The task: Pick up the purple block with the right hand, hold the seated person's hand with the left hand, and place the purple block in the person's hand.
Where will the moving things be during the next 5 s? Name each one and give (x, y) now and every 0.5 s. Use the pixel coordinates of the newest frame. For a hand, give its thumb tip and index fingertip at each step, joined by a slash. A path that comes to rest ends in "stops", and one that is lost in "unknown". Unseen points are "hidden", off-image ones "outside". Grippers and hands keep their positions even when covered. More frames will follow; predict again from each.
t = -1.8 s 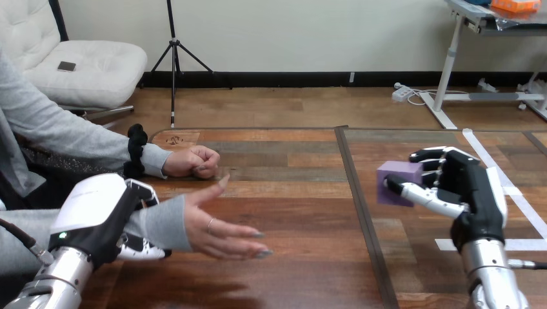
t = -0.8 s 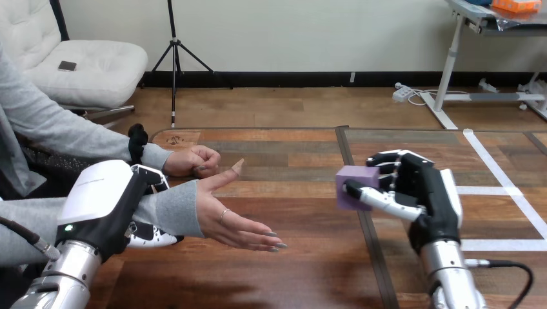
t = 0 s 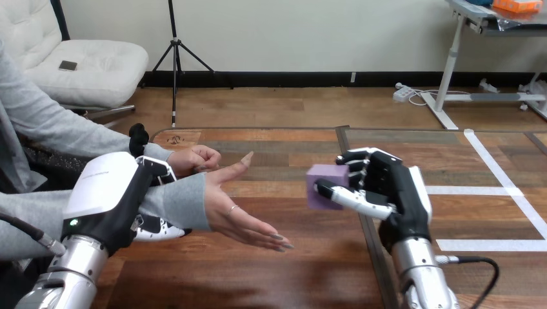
purple block: (327, 187) (311, 186) (295, 185) (282, 191) (277, 197) (274, 202) (273, 205) (274, 204) (279, 191) (284, 178) (291, 170)
left robot hand: (191, 230)/(177, 184) (195, 230)/(181, 182) (199, 230)/(185, 181) (205, 227)/(191, 178) (208, 226)/(194, 177) (208, 226)/(195, 178) (208, 227)/(196, 179) (210, 227)/(199, 177) (219, 220)/(209, 165) (228, 214)/(218, 154) (235, 212)/(226, 149)
right robot hand: (316, 185)/(337, 160) (300, 185)/(320, 158) (283, 185)/(304, 156) (271, 192)/(290, 161) (266, 199)/(284, 166) (263, 204)/(281, 169) (262, 207)/(280, 172) (261, 207)/(278, 171) (260, 196)/(270, 160) (258, 185)/(262, 149) (271, 171)/(267, 145)
human hand on the right: (252, 154)/(282, 238) (255, 151)/(285, 241) (259, 149)/(288, 243) (264, 148)/(292, 243) (279, 166)/(289, 248) (277, 174)/(283, 255) (277, 177)/(281, 258) (279, 178)/(281, 258) (283, 165)/(286, 249) (287, 152)/(292, 239) (294, 142)/(298, 233)

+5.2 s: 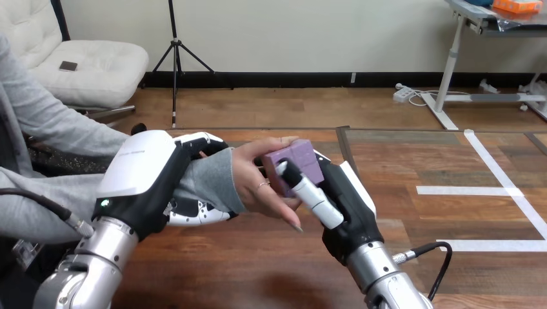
purple block: (294, 168) (294, 161) (288, 167) (278, 205) (249, 234) (218, 231) (214, 227) stops
left robot hand: (238, 213)/(228, 148) (242, 215)/(232, 149) (246, 229)/(226, 163) (247, 244)/(226, 181) (244, 250)/(224, 190) (238, 231)/(216, 176) (214, 201)/(200, 156) (169, 187)/(184, 153) (147, 195)/(179, 162) (132, 207)/(178, 174) (154, 217)/(198, 189)
right robot hand: (280, 164)/(273, 146) (299, 159)/(283, 145) (330, 155)/(293, 141) (352, 151)/(308, 138) (360, 150)/(316, 138) (364, 153)/(318, 140) (382, 159)/(327, 146) (397, 171)/(334, 159) (422, 181)/(349, 164) (448, 191)/(367, 168) (459, 194)/(372, 168)
human hand on the right: (297, 138)/(301, 230) (296, 131)/(299, 213) (287, 140)/(291, 209) (278, 180)/(293, 244) (249, 210)/(274, 264) (217, 210)/(245, 252) (211, 206)/(241, 245) stops

